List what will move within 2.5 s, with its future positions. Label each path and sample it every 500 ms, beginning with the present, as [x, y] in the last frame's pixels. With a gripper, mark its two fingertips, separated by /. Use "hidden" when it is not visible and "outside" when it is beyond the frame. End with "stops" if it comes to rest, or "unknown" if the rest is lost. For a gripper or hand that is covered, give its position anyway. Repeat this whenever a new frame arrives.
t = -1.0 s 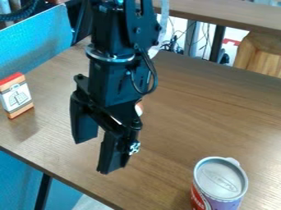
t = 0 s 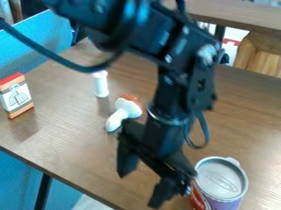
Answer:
purple and red can: [216, 194] [217, 194] [219, 193] [231, 178] [223, 158] [216, 142]
black robot gripper: [126, 174]/[159, 206] [160, 199]/[205, 208] [191, 207]/[239, 208] [202, 189]/[247, 205] [191, 167]/[232, 181] [182, 149]/[220, 161]

